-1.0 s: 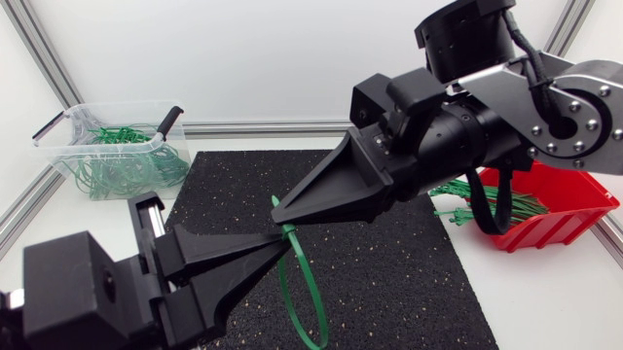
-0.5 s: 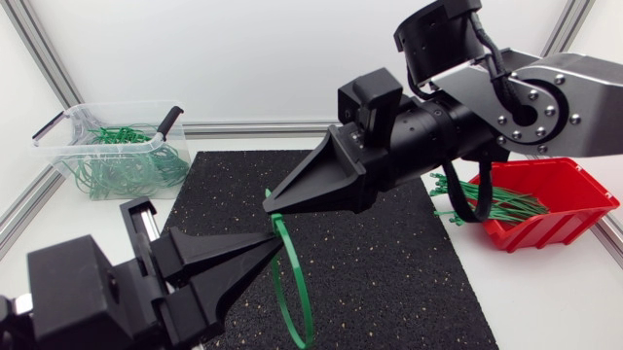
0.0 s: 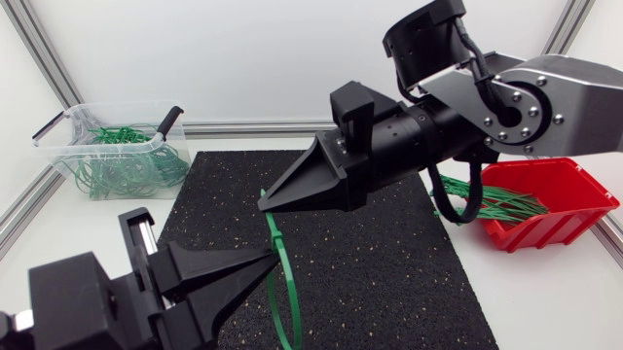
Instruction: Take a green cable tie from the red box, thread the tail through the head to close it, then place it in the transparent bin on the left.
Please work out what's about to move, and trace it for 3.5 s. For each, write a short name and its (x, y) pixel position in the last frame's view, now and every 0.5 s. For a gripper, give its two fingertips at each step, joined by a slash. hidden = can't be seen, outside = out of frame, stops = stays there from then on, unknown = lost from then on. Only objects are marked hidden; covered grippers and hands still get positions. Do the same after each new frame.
green cable tie: (282, 285) (169, 155) (103, 88) (123, 124) (150, 153) stops
left gripper: (279, 257)/(274, 251) (160, 139)/(154, 135) (90, 71)/(78, 69) (101, 81)/(69, 82) (111, 106)/(64, 106) (106, 153)/(55, 154) (108, 189)/(55, 192) (116, 210)/(64, 212)
right gripper: (260, 208)/(258, 202) (288, 195)/(288, 190) (310, 187)/(313, 182) (342, 182)/(361, 172) (411, 172)/(453, 156) (469, 177)/(519, 165) (488, 194)/(542, 186) (490, 206)/(543, 203)

